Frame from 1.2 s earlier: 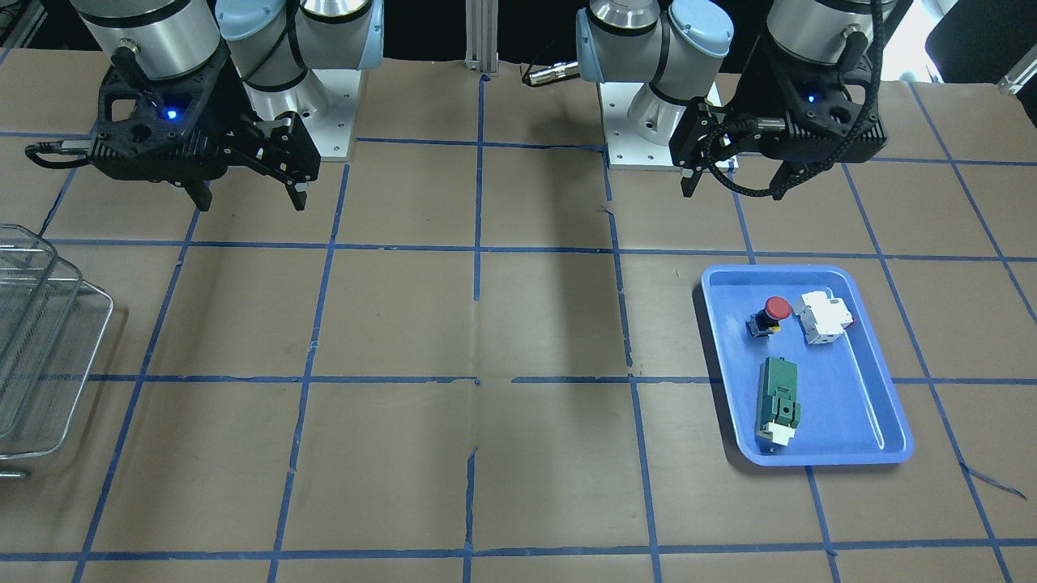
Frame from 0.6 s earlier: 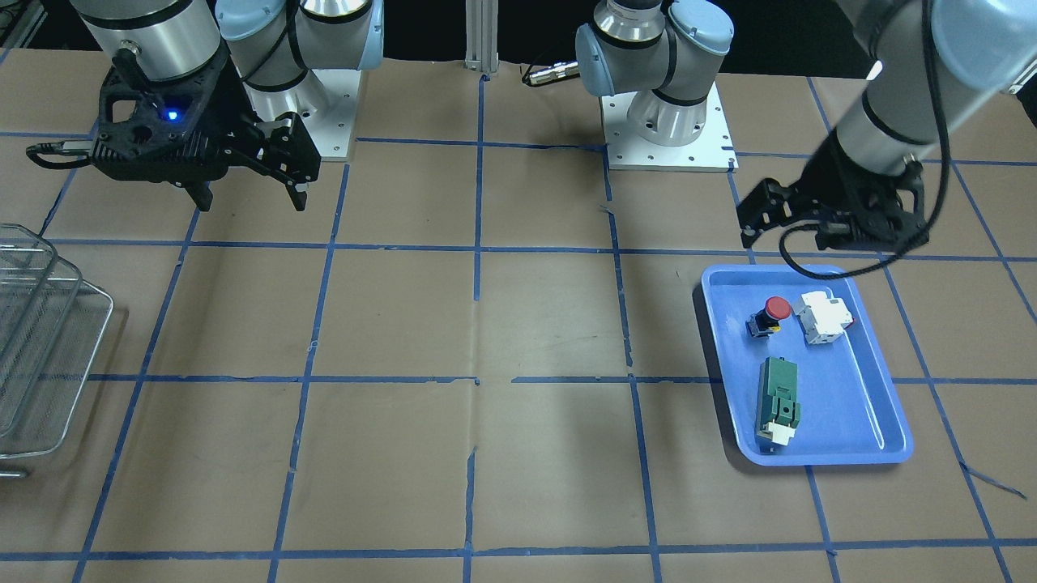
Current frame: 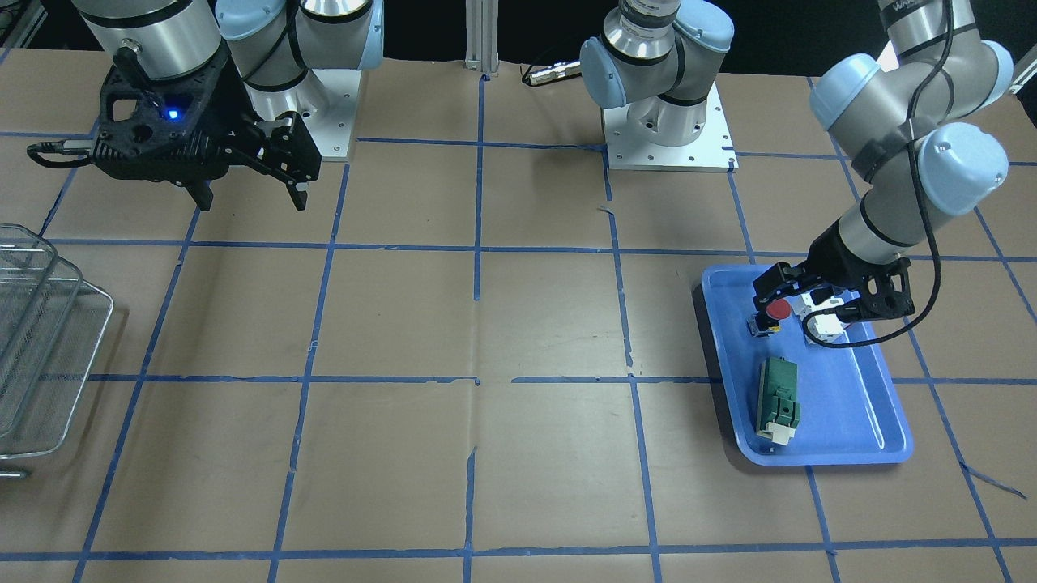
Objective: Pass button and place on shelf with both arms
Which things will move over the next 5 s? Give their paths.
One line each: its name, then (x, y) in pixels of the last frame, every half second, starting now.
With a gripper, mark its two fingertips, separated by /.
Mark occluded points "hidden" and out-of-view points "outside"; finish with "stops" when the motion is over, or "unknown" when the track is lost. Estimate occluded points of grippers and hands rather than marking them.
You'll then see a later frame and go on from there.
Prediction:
red push button: (770, 316) (770, 316) (770, 316) (770, 316) (677, 275) (580, 233) (493, 194) (443, 169) (393, 144) (364, 132) (363, 137)
robot's left gripper: (809, 300)/(757, 305) (798, 314)/(749, 320) (788, 315)/(747, 319) (783, 318)/(761, 320) (774, 300)/(751, 300) (643, 250)/(623, 239) (497, 197)/(488, 174) (418, 168)/(419, 142) (386, 150)/(386, 124) (378, 145)/(378, 119) (378, 151)/(377, 125)
robot's right gripper: (299, 205)/(213, 206) (299, 206)/(213, 206) (299, 205)/(212, 205) (298, 205)/(212, 205) (290, 208)/(203, 209) (229, 216)/(140, 214) (108, 210)/(31, 210) (125, 174)/(95, 190) (172, 140)/(173, 167) (272, 119)/(265, 153) (321, 105)/(309, 141)

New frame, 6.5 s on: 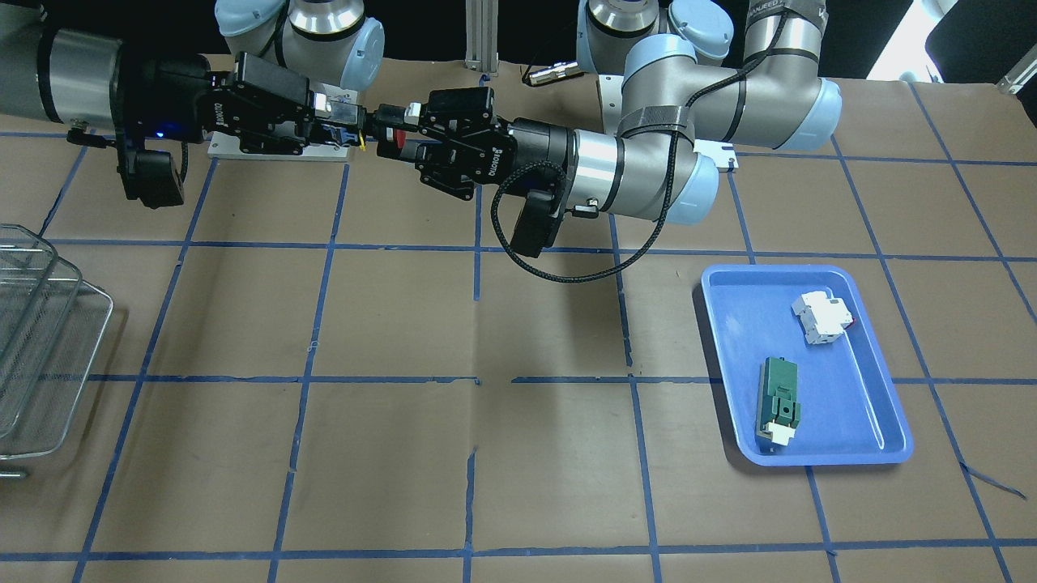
red push button: (358, 123) (352, 129) (346, 135) (297, 153) (131, 202) hidden hidden hidden hidden hidden hidden
robot's left gripper: (374, 142)/(374, 114) (373, 140)/(373, 109) (387, 157)/(383, 93) (495, 246)/(477, 202) (660, 312)/(610, 297) (783, 251)/(711, 254) (752, 207)/(673, 210) (751, 206)/(671, 205) (761, 209)/(683, 209) stops
robot's right gripper: (359, 120)/(353, 137) (358, 121)/(354, 136) (355, 121)/(351, 135) (310, 139)/(298, 155) (101, 196)/(70, 202) outside outside outside outside outside (8, 233)/outside

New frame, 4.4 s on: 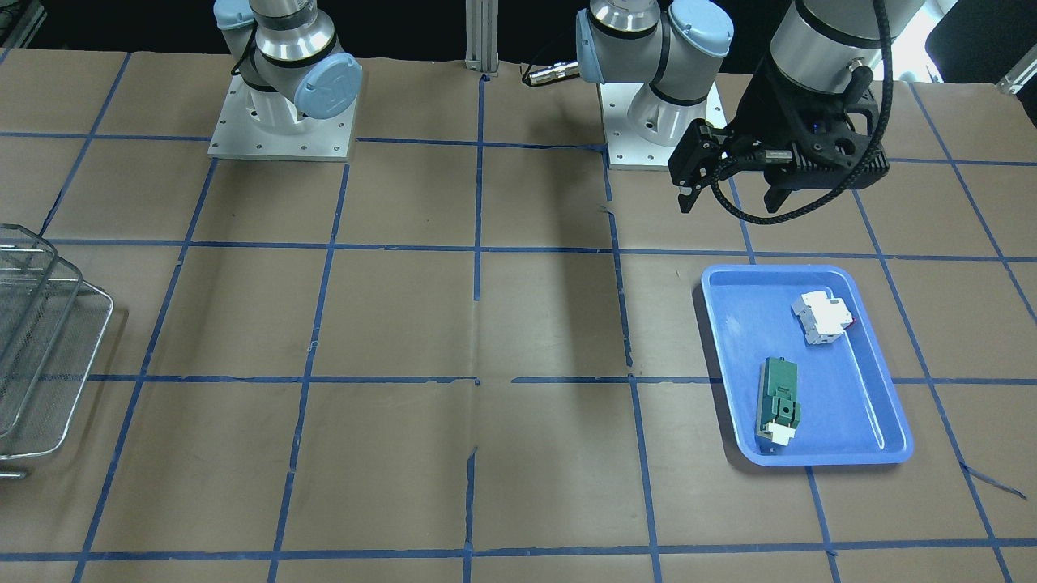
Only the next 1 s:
robot's right gripper: outside outside (142, 225)/(39, 243)

